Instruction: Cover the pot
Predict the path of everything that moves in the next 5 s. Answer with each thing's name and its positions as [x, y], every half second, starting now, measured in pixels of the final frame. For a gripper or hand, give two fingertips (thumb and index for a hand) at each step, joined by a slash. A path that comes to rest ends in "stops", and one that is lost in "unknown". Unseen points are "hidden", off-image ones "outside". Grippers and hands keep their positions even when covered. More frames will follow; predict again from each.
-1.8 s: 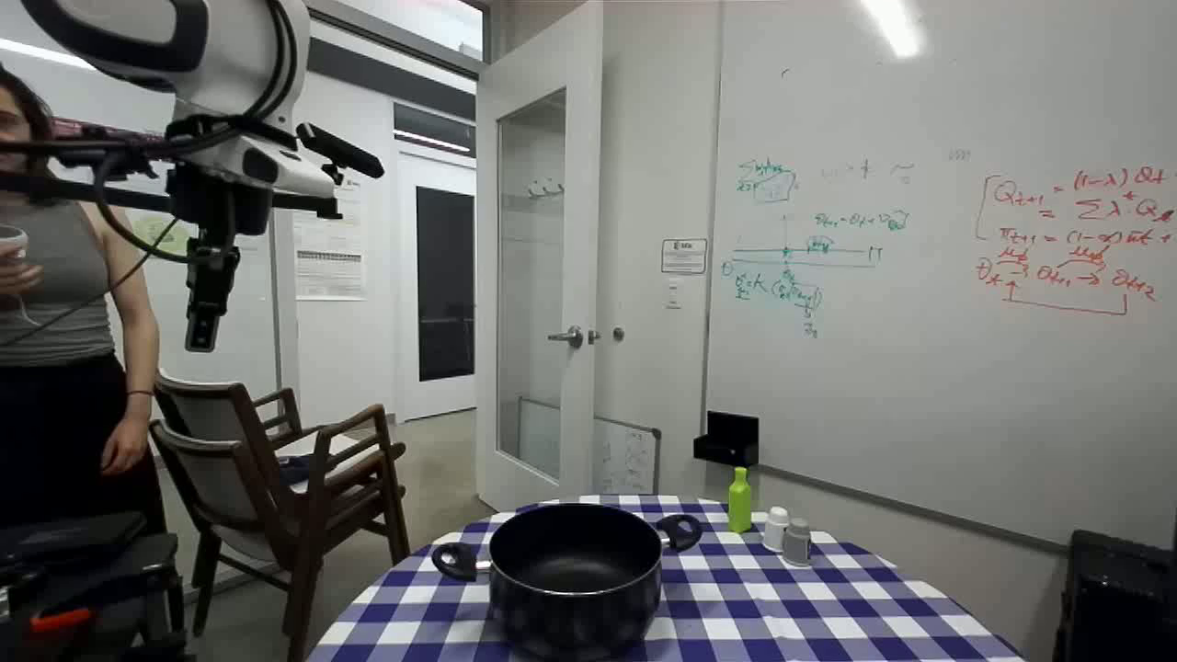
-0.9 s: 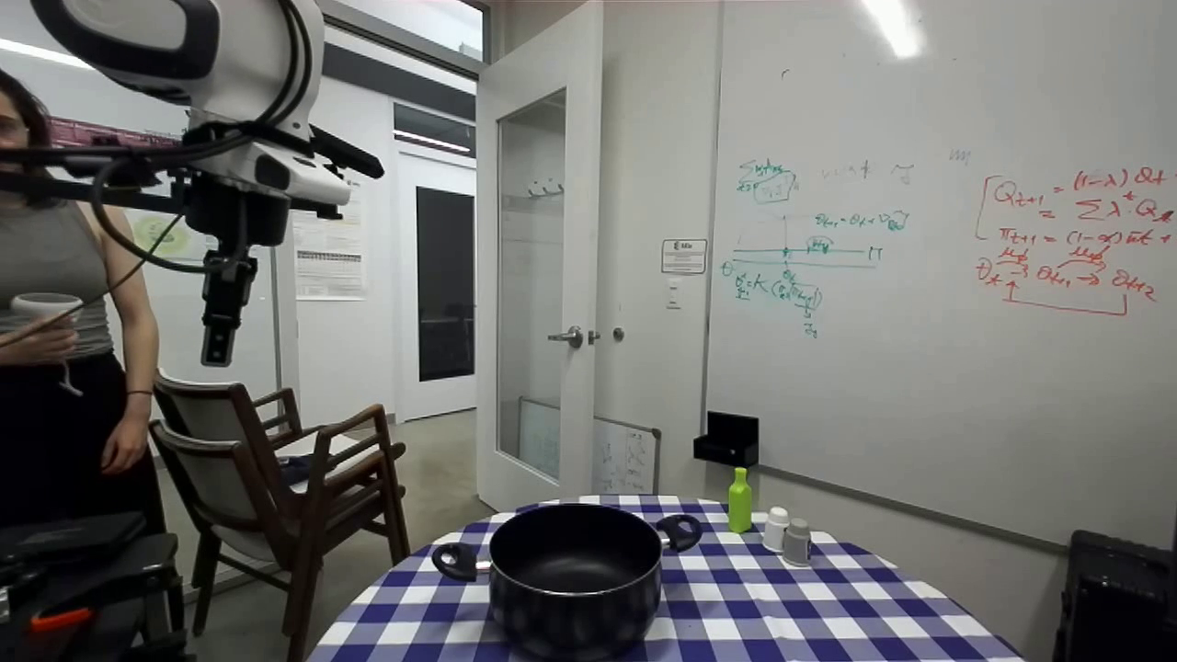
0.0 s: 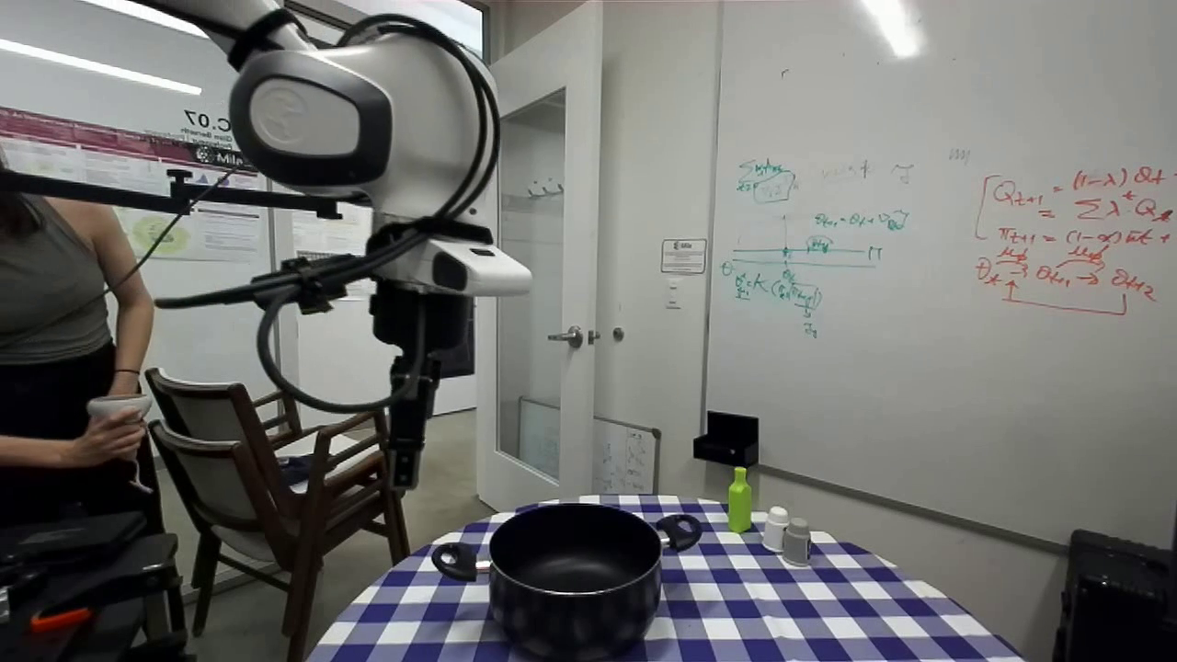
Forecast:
human hand on the left: [107, 412]/[142, 414] [95, 454]/[131, 469] [77, 485]/[110, 498] [74, 504]/[99, 513] outside outside outside [49, 506]/[85, 513] [37, 492]/[71, 502] [24, 477]/[56, 491] [42, 436]/[73, 446]
human hand on the right: [94, 436]/[99, 454] [90, 442]/[96, 457] [90, 454]/[96, 465] stops
gripper: [402, 487]/[411, 443] [499, 578]/[508, 523] outside/[541, 612] outside outside outside outside outside outside outside outside

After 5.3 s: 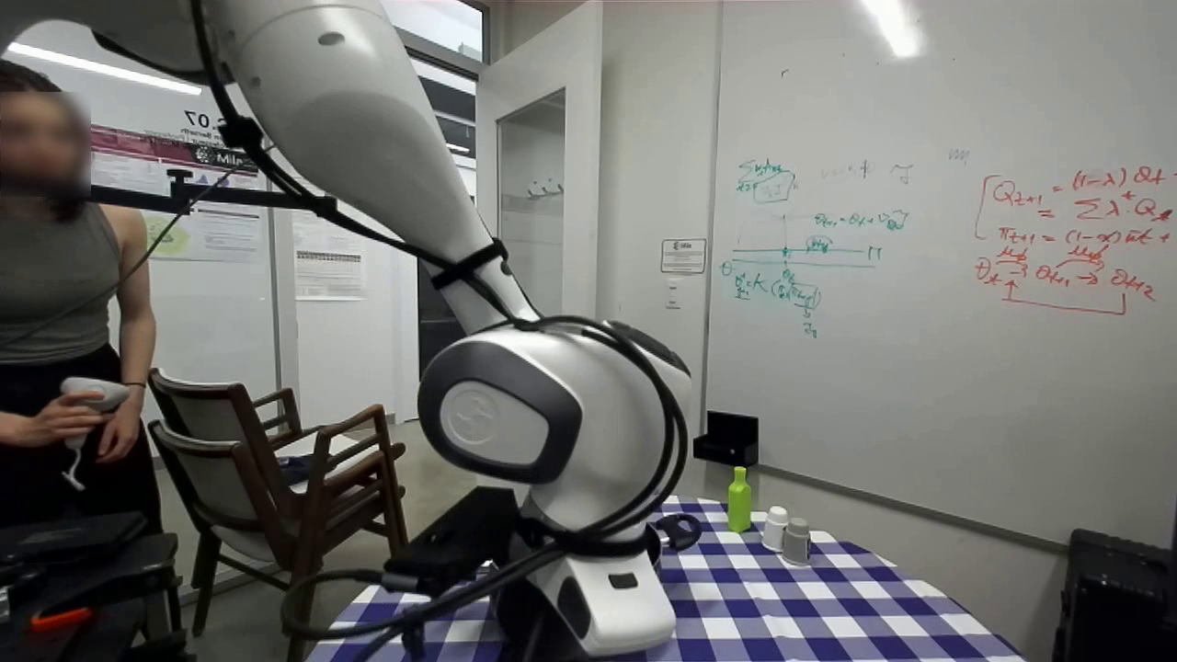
glass lid with black knob: hidden [500, 625] [510, 503] [535, 485] [561, 485] [586, 487] [584, 510] [581, 532] stops
human hand on the left: [72, 392]/[103, 397] [156, 371]/[184, 373] [207, 376]/[233, 386] [203, 387]/[230, 397] [191, 398]/[219, 408] [180, 409]/[210, 418] [182, 416]/[211, 424] [184, 423]/[212, 430] stops
human hand on the right: [99, 451]/[105, 462] [118, 425]/[119, 439] [128, 370]/[131, 386] [145, 364]/[148, 379] [164, 366]/[166, 380] [182, 368]/[182, 381] [177, 371]/[179, 385] stops
gripper: outside [494, 623]/[519, 591] [515, 466]/[523, 455] [550, 438]/[549, 431] [589, 441]/[585, 433] [590, 468]/[584, 457] [582, 503]/[576, 488] [586, 516]/[581, 501] stops

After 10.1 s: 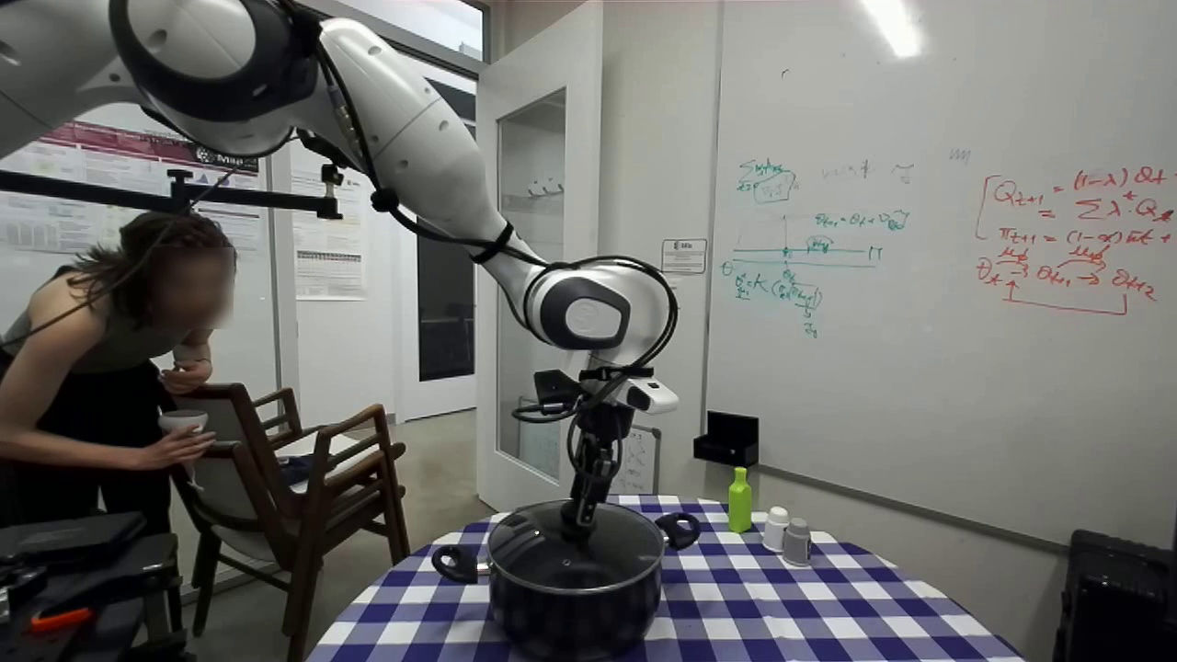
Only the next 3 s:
human hand on the left: [184, 428]/[215, 436] [165, 401]/[193, 415] [123, 338]/[148, 353] [88, 285]/[110, 302] outside outside outside
human hand on the right: [164, 373]/[167, 388] [159, 353]/[160, 369] [103, 324]/[92, 333] [41, 306]/[23, 313] outside outside outside

